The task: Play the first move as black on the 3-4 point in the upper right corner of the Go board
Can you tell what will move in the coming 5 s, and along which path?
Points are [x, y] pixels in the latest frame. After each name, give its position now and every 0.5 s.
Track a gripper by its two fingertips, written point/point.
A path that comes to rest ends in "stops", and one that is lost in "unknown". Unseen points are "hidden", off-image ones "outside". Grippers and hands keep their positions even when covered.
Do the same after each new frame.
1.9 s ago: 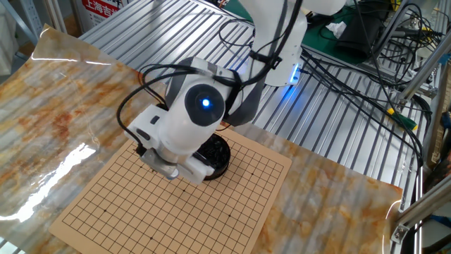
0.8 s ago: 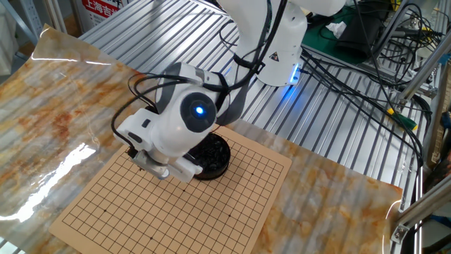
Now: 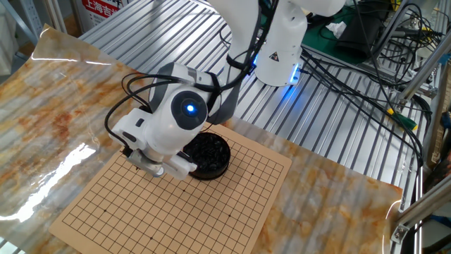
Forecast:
gripper: [139, 166]/[139, 166] [137, 165]/[137, 165] [136, 164]/[136, 164] [134, 162]/[134, 162] stops

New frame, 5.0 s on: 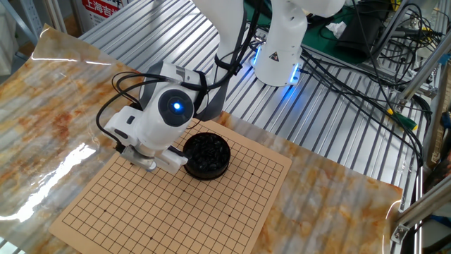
black Go stone: [133, 162] [133, 162] [133, 162] [133, 162] [133, 162] [133, 163] [134, 163] [134, 164] [135, 164] [135, 164] [143, 167]
gripper: [132, 160]/[132, 160] [132, 160]/[132, 160] [132, 160]/[132, 161] [131, 161]/[132, 161] [131, 161]/[132, 161] [131, 161]/[132, 161] [131, 161]/[132, 161] [131, 161]/[132, 161] [131, 161]/[132, 161] [129, 159]/[133, 162] [114, 153]/[141, 168]

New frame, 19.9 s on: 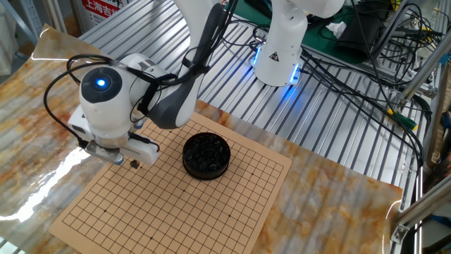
gripper: [106, 154]/[134, 165] [106, 153]/[136, 164] [108, 152]/[138, 164] [110, 148]/[140, 160] [112, 147]/[142, 160] [112, 147]/[142, 160] [112, 147]/[142, 160] [112, 147]/[142, 160] [112, 147]/[142, 160] [134, 143]/[134, 143] [144, 137]/[144, 137]

